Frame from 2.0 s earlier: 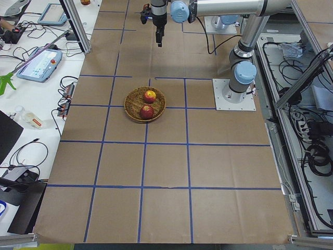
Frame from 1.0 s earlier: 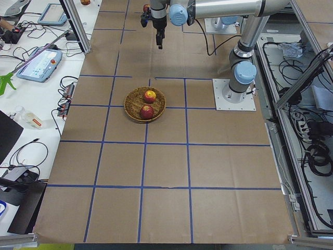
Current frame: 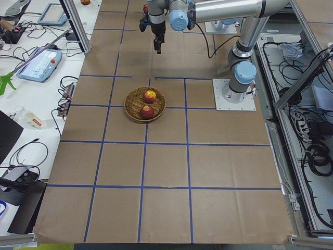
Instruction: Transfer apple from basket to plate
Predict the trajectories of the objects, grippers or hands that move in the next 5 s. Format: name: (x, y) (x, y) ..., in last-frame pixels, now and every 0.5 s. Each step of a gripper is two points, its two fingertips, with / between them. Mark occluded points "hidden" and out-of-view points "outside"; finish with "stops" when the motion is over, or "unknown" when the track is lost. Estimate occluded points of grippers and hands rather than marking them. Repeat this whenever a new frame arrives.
red-yellow apple: (150, 96) (150, 96) (150, 96) (150, 96) (150, 96) (150, 96) (149, 93) (149, 88) (149, 73) (150, 58) (150, 47)
robot's left gripper: (160, 53)/(163, 43) (155, 73)/(160, 62) (149, 88)/(156, 78) (144, 94)/(151, 85) (144, 99)/(152, 89) (146, 101)/(153, 92) (147, 101)/(153, 94) (146, 91)/(151, 85) (147, 63)/(150, 58) (146, 49)/(149, 44) (149, 52)/(152, 47)

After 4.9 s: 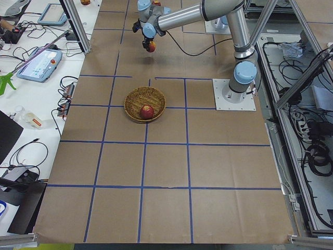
robot's left gripper: (149, 51)/(152, 46) (149, 53)/(152, 49) (149, 52)/(151, 47) (148, 53)/(152, 47) (145, 48)/(150, 40) (146, 42)/(150, 33) (158, 39)/(161, 29) (162, 38)/(166, 28) (162, 41)/(165, 30) stops
robot's right gripper: outside outside outside outside outside outside outside (156, 13)/(157, 5) (151, 31)/(153, 24) (149, 43)/(152, 35) (151, 50)/(153, 43)

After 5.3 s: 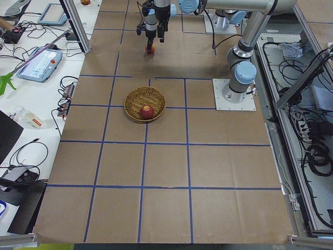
red-yellow apple: (150, 48) (150, 48) (149, 44) (148, 30) (146, 19) hidden hidden hidden hidden hidden hidden
robot's right gripper: (150, 53)/(152, 45) (149, 53)/(151, 45) (149, 52)/(150, 47) (147, 42)/(148, 37) (146, 19)/(147, 14) outside outside (156, 1)/outside (155, 4)/(154, 0) (154, 4)/(153, 0) (153, 1)/outside

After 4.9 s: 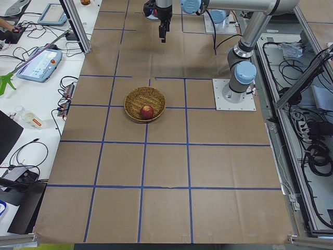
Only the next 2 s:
robot's right gripper: (154, 3)/outside outside outside outside outside

